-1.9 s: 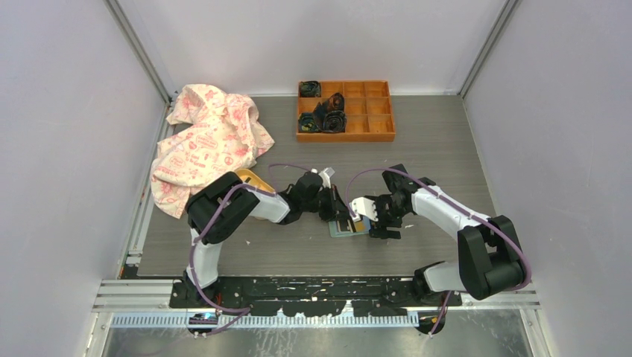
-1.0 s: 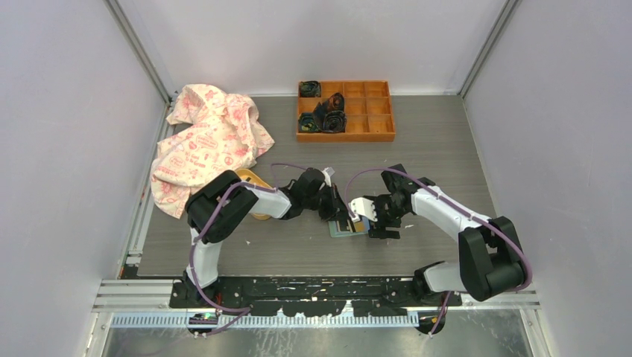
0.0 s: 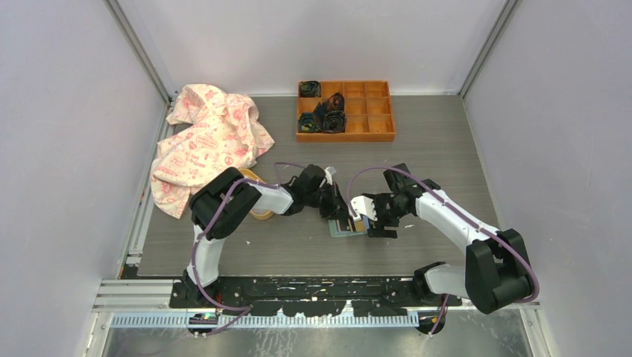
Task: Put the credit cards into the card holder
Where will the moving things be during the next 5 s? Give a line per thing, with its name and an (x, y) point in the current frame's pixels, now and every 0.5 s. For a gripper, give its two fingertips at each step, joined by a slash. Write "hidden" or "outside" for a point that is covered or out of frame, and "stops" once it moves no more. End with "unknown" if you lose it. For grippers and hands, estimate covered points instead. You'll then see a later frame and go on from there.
robot's right gripper: (375, 236)/(371, 213) (374, 236)/(369, 213) (373, 236)/(368, 213) (356, 231)/(356, 229) (343, 225)/(343, 225) (348, 223)/(348, 222) (354, 221)/(354, 221) (362, 220)/(362, 220) (358, 218)/(358, 218) (349, 218)/(349, 218) (355, 213)/(355, 213)

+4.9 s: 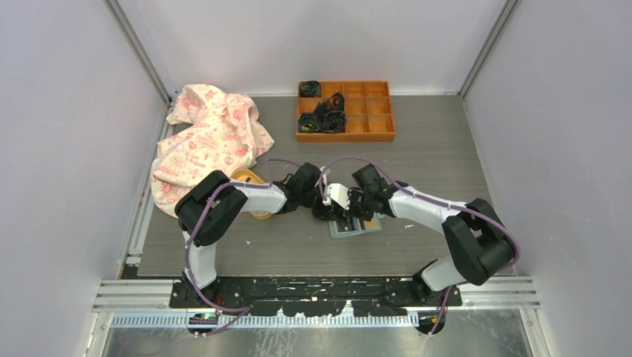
orange credit card: (367, 218) (367, 218) (367, 217) (367, 217) (368, 217) (367, 217) (364, 217) (359, 216) (354, 216) stops
robot's left gripper: (344, 219)/(345, 218) (340, 217)/(342, 217) (325, 198)/(331, 201) (286, 210)/(307, 216) (299, 220)/(314, 224) (310, 223)/(324, 225) (318, 224)/(331, 225) (321, 224)/(332, 225) (322, 224)/(331, 226) (331, 220)/(336, 221) (342, 221)/(345, 221)
robot's right gripper: (355, 213)/(355, 213) (357, 210)/(358, 206) (365, 204)/(371, 191) (377, 197)/(391, 180) (359, 211)/(372, 202) (365, 214)/(375, 210) (362, 215)/(371, 214) (359, 210)/(366, 211) (355, 208)/(359, 210) (353, 207)/(357, 209) (351, 209)/(354, 212)

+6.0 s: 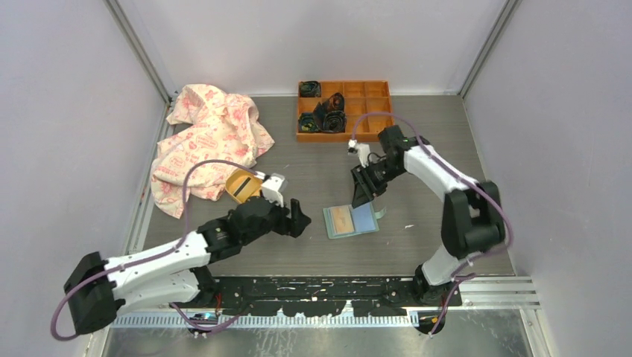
orange credit card: (244, 187) hidden (244, 190) (244, 190) (244, 190) (244, 191) (245, 191) (247, 194) (252, 198) (259, 202) (263, 205)
robot's left gripper: (290, 210)/(309, 217) (254, 174)/(276, 182) (245, 178)/(259, 190) (242, 182)/(258, 192) (240, 185)/(256, 194) (241, 185)/(253, 192) (244, 187)/(254, 192) (248, 189)/(255, 192) (250, 192)/(260, 198) (258, 199)/(266, 202) (267, 206)/(273, 207)
robot's right gripper: (353, 206)/(359, 202) (342, 184)/(354, 165) (341, 195)/(350, 179) (341, 195)/(349, 179) (340, 195)/(349, 179) (340, 196)/(348, 180) (339, 197)/(346, 181) (311, 206)/(318, 194) (290, 199)/(299, 193) stops

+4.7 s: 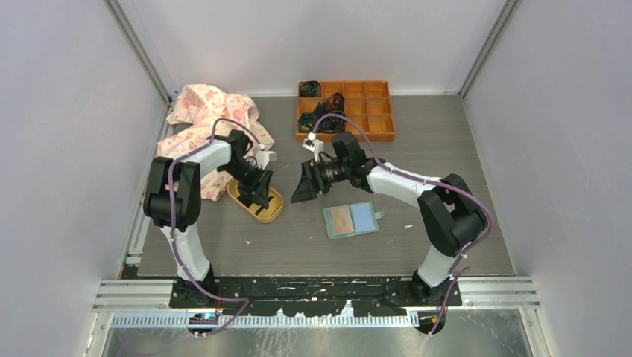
robot's left gripper: (262, 205)/(269, 207) (265, 204)/(272, 205) (243, 183)/(257, 190) (244, 187)/(260, 196) (249, 187)/(261, 195) (250, 187)/(261, 194) (252, 191)/(263, 198) stops
robot's right gripper: (292, 200)/(300, 194) (293, 198)/(301, 193) (293, 198)/(301, 194) (293, 198)/(301, 194) (293, 198)/(301, 194) (293, 198)/(301, 194) (276, 195)/(283, 192) (269, 193)/(276, 192) (268, 186)/(276, 186) (265, 186)/(272, 188) (261, 190)/(266, 191)

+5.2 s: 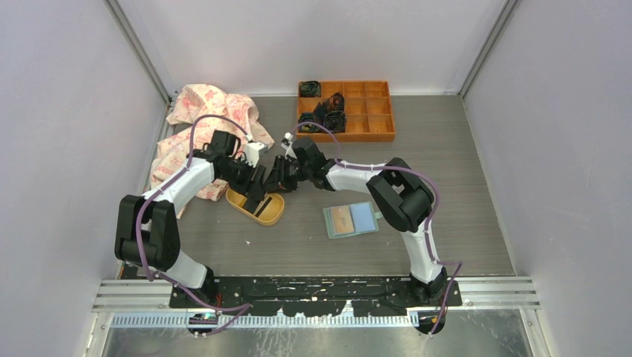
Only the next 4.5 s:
black credit card: (255, 200) (255, 201) (256, 201) (259, 197) (294, 192) (326, 212) (336, 225) (337, 225) (334, 221) (328, 211)
robot's left gripper: (253, 192)/(263, 197) (253, 192)/(263, 197) (250, 188)/(265, 197) (229, 180)/(254, 186) (248, 181)/(261, 187) (306, 216)/(313, 234) (325, 218)/(333, 232) (334, 219)/(336, 228) (334, 220)/(334, 221) (329, 212)/(329, 213)
robot's right gripper: (261, 191)/(265, 192) (261, 191)/(262, 191) (262, 191)/(263, 191) (266, 189)/(266, 189) (291, 170)/(291, 170) (336, 208)/(336, 207) (338, 213)/(338, 212) (337, 213)/(337, 213) (335, 218)/(336, 207) (330, 221)/(330, 218)

